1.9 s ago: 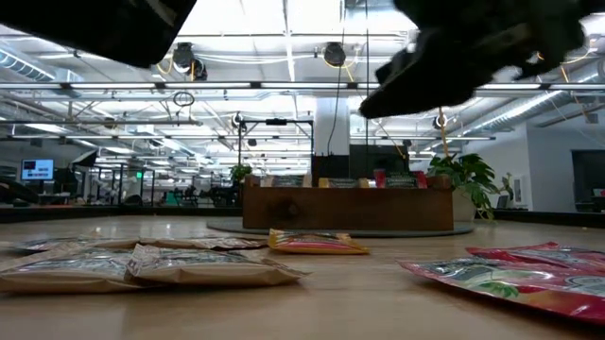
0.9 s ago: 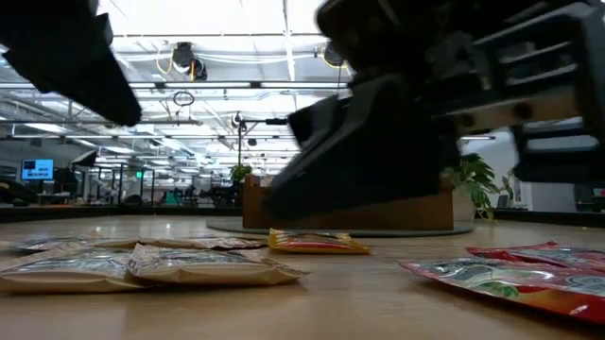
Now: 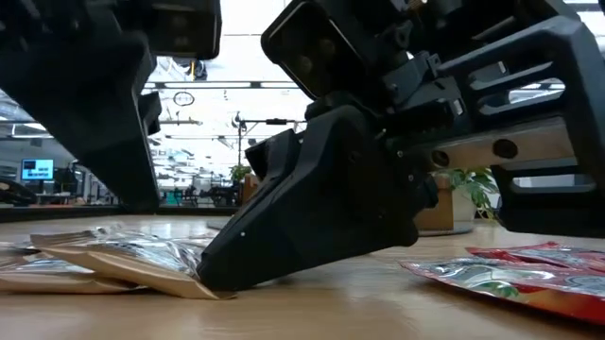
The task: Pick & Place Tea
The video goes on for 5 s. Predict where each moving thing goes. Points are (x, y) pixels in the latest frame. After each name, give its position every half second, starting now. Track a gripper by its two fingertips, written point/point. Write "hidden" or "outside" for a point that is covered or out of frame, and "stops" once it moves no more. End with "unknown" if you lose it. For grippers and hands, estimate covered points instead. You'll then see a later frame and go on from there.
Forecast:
beige vanilla cinnamon tea packet: (134, 263) (130, 263) (130, 263) (134, 259) (136, 252) (137, 191) (185, 96) (216, 76) (243, 92) (275, 103) (293, 104)
robot's left gripper: (155, 217)/(151, 214) (131, 238)/(128, 238) (126, 247)/(124, 219) (110, 278)/(107, 248) (131, 269)/(127, 260) (149, 161)/(148, 161) (181, 70)/(180, 70) (205, 47)/(205, 46) (221, 59)/(221, 59) (266, 82)/(266, 81) (283, 77)/(283, 77)
robot's right gripper: outside outside outside outside outside (217, 303)/(217, 303) (362, 77)/(338, 90) outside/(307, 24) (296, 0)/(279, 44) (303, 41)/(286, 76) (297, 66)/(294, 71)

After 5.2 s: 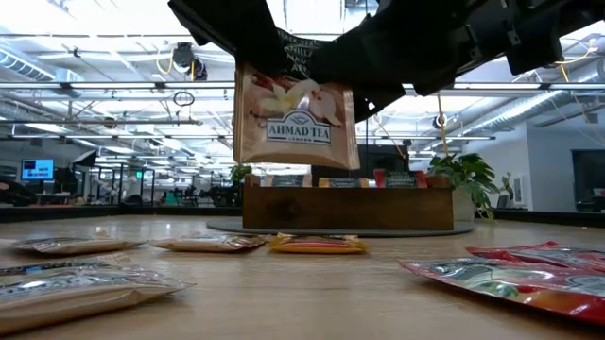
beige vanilla cinnamon tea packet: (295, 102) (295, 123) (302, 139) (328, 125) (353, 129) (331, 106) (333, 94) (320, 110) (285, 126) (289, 156) (287, 175)
robot's left gripper: (284, 77)/(284, 76) (189, 63)/(174, 48) (105, 152)/(98, 152) outside (187, 126)/(184, 126) (234, 72)/(232, 70) (198, 84)/(196, 83) (201, 123)/(194, 123) (167, 99)/(164, 99) (168, 96)/(167, 96) (179, 98)/(171, 98)
robot's right gripper: (296, 68)/(295, 69) (305, 98)/(305, 98) (304, 119)/(304, 119) (347, 104)/(347, 104) (359, 111)/(359, 111) (340, 91)/(340, 91) (344, 79)/(344, 79) (330, 96)/(330, 96) (288, 112)/(288, 112) (292, 137)/(292, 137) (288, 161)/(288, 161)

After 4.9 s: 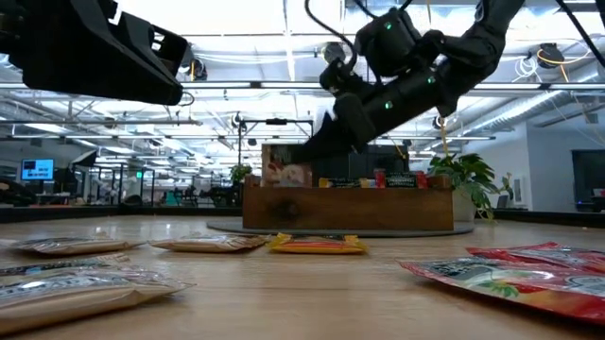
beige vanilla cinnamon tea packet: (286, 175) (287, 178) (288, 181) (289, 186) (290, 192) stops
robot's left gripper: (179, 99)/(171, 98) (176, 99)/(174, 99) (188, 100)/(180, 99) (188, 100)/(180, 99) (207, 109)/(201, 108) (242, 127)/(240, 126) (256, 136)/(255, 135) (264, 125)/(262, 123) (229, 142)/(223, 139) (267, 69)/(261, 58) outside
robot's right gripper: (289, 156)/(289, 156) (292, 169)/(292, 169) (296, 175)/(296, 175) (287, 161)/(290, 163) (293, 106)/(293, 106) (308, 34)/(308, 34) (332, 32)/(332, 32) (335, 61)/(335, 61) (475, 106)/(475, 106) outside outside

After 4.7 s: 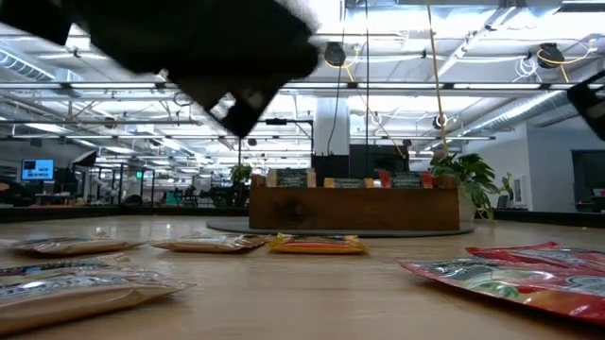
red strawberry tea packet: (553, 258) (553, 258) (553, 258) (553, 258) (553, 258) (553, 258) (553, 258) (553, 258) (554, 258) (556, 256) (572, 251)
robot's left gripper: (317, 57)/(308, 40) outside outside (531, 156)/(546, 149) (525, 199)/(537, 196) (547, 199)/(559, 197) (574, 213)/(589, 213) (556, 224)/(569, 225) (562, 265)/(575, 268) (573, 256)/(586, 257) (595, 289)/outside
robot's right gripper: outside outside outside outside outside/(585, 254) (571, 139)/(545, 170) outside outside outside outside outside

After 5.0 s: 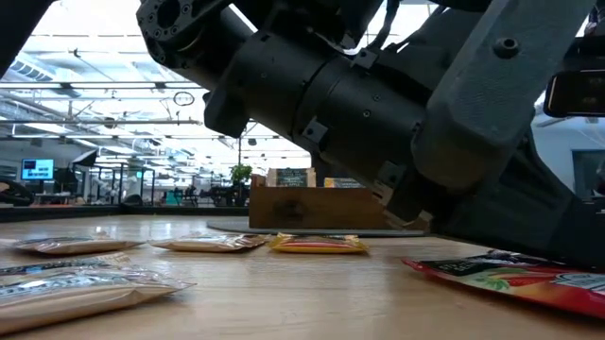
red strawberry tea packet: (572, 251) (575, 249) (576, 246) (567, 212) (551, 166) (537, 143) (487, 131) (409, 113) (409, 168) (403, 181) (406, 186)
robot's left gripper: (595, 289)/outside (583, 286)/(597, 289) (575, 296)/(589, 300) outside outside outside outside outside stops
robot's right gripper: outside outside (592, 278)/(587, 280) (598, 255)/(598, 255) (597, 152)/(597, 152) (560, 158)/(560, 158) (482, 30)/(482, 30) (421, 116)/(421, 116) (422, 174)/(422, 174) (410, 178)/(410, 178) (419, 188)/(419, 188)

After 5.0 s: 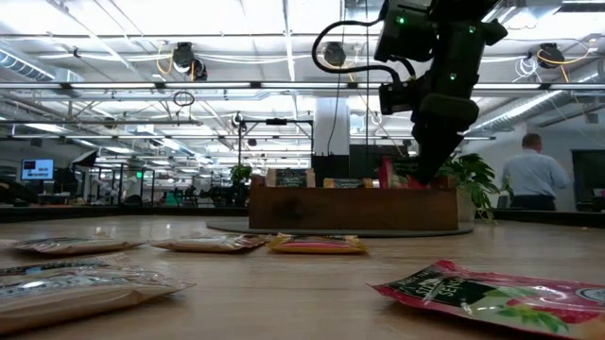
yellow-orange tea packet: (317, 244) (317, 244) (317, 244) (317, 242) (324, 234) (342, 235) (348, 235) (356, 234) (372, 235) (395, 233) (386, 190)
robot's left gripper: outside (257, 10)/(238, 0) (267, 163)/(259, 168) (316, 163)/(316, 166) (300, 248)/(300, 253) (311, 248)/(311, 252) (312, 254)/(312, 258) (315, 255)/(315, 259) (330, 246)/(331, 249) (363, 264)/(365, 267) (354, 249)/(354, 253)
robot's right gripper: (419, 188)/(419, 188) (416, 185)/(417, 186) (403, 112)/(402, 114) (381, 111)/(380, 111) (364, 194)/(363, 201) (361, 214)/(362, 228) (367, 207)/(369, 219) (379, 225)/(383, 237) (378, 225)/(382, 237) (375, 240)/(380, 249) (369, 201)/(369, 202)

